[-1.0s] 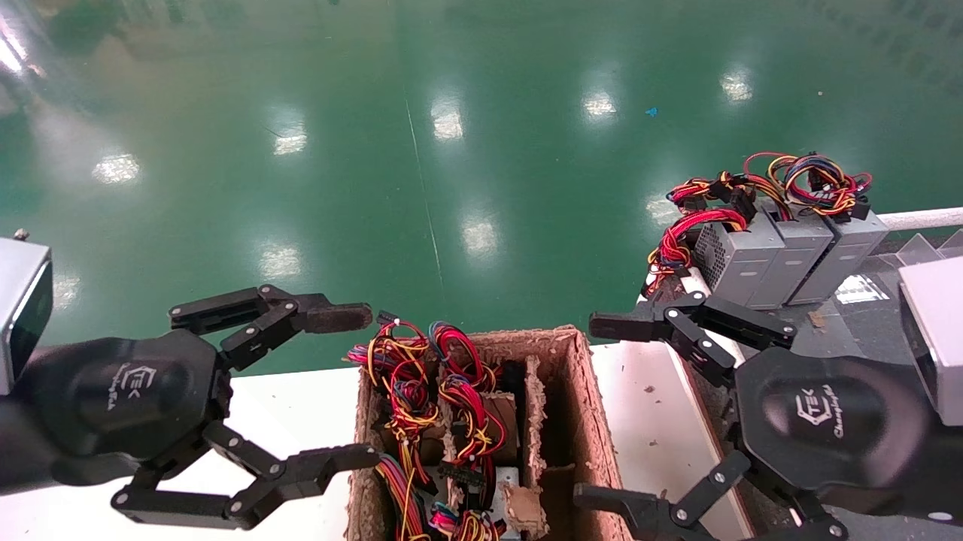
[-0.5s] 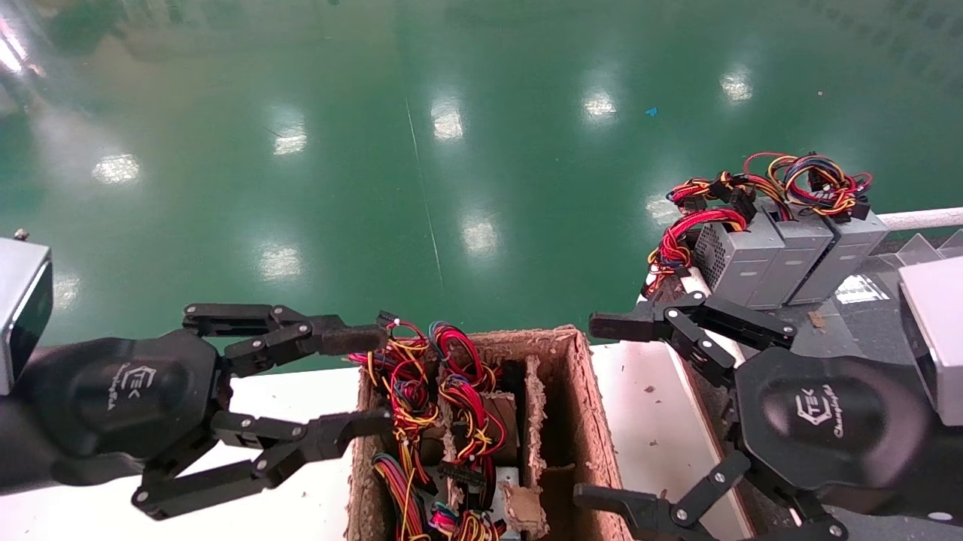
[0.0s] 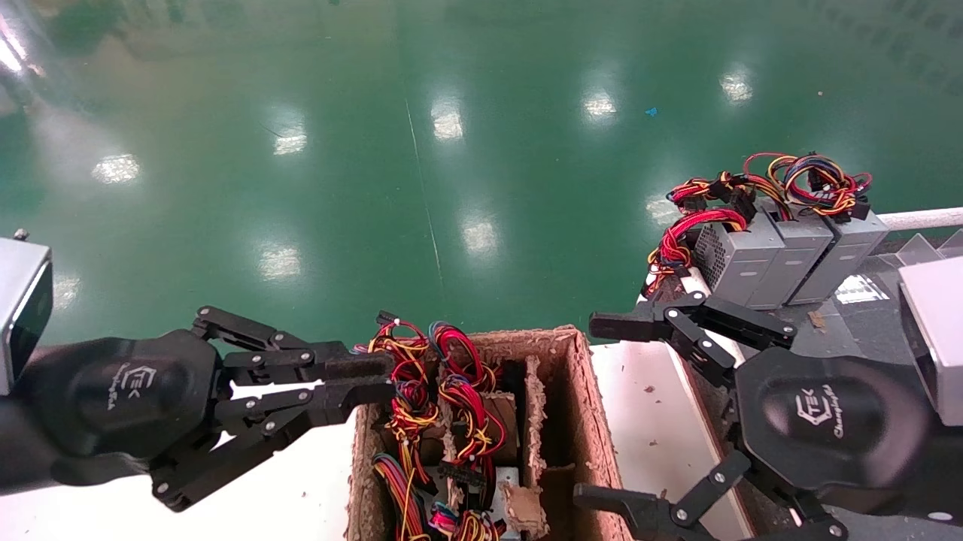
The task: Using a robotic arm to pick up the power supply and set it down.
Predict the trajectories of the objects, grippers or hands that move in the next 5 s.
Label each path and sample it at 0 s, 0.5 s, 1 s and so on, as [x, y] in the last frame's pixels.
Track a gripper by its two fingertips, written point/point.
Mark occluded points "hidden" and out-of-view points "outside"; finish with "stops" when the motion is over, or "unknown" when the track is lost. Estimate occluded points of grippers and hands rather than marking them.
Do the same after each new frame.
grey power supply with cables: hidden hidden hidden hidden hidden hidden hidden [388, 535] [431, 509] [567, 400] [728, 338]
robot's left gripper: [395, 393]/[393, 358] [396, 380]/[395, 370] [396, 391]/[393, 359] [388, 425]/[383, 332] [374, 457]/[367, 311] [368, 466]/[362, 306] stops
robot's right gripper: [610, 499]/[612, 365] [607, 502]/[609, 369] outside/[555, 439] outside/[498, 520] outside outside outside outside [468, 514]/[469, 497] [651, 357]/[653, 339] [855, 229]/[861, 216]

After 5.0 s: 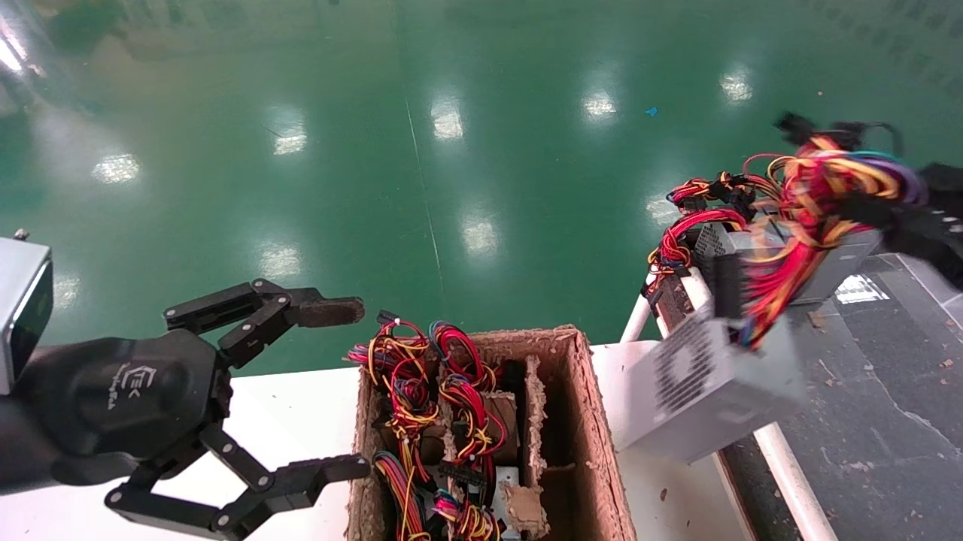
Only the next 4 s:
grey power supply with cables: [737, 338] [839, 332] [838, 314] [781, 286] [767, 283] [751, 285] [744, 285] stops
robot's right gripper: [866, 225]/[872, 213] outside [922, 231]/[929, 224] [842, 200]/[848, 194] [818, 190]/[823, 184] [823, 181]/[835, 168] [794, 193]/[821, 157] [740, 246]/[773, 182] [683, 321]/[707, 235]

